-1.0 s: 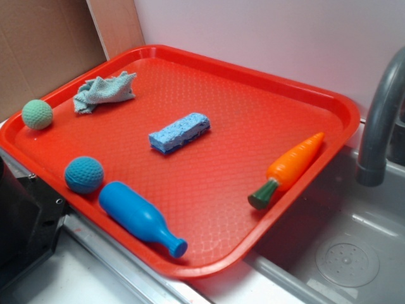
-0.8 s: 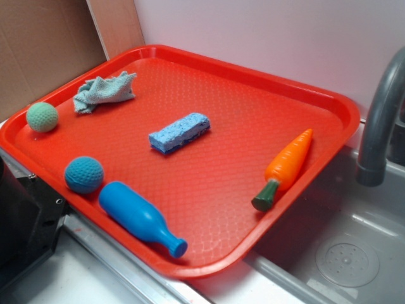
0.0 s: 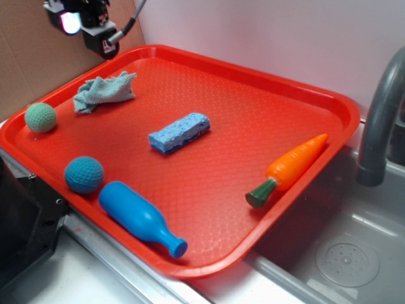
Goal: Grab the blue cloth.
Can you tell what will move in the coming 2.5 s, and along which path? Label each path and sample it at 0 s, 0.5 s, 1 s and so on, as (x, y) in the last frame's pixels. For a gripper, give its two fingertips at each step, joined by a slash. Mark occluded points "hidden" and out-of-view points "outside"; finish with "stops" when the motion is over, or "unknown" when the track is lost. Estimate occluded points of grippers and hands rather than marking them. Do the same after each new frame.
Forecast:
light blue cloth: (104, 92) (103, 94) (101, 102) (94, 76) (87, 51) (81, 30)
robot's right gripper: (74, 35)/(106, 54) (104, 68)/(113, 92) (109, 101)/(115, 115) (93, 57)/(101, 64) (88, 29)/(99, 33) (110, 37)/(122, 38)

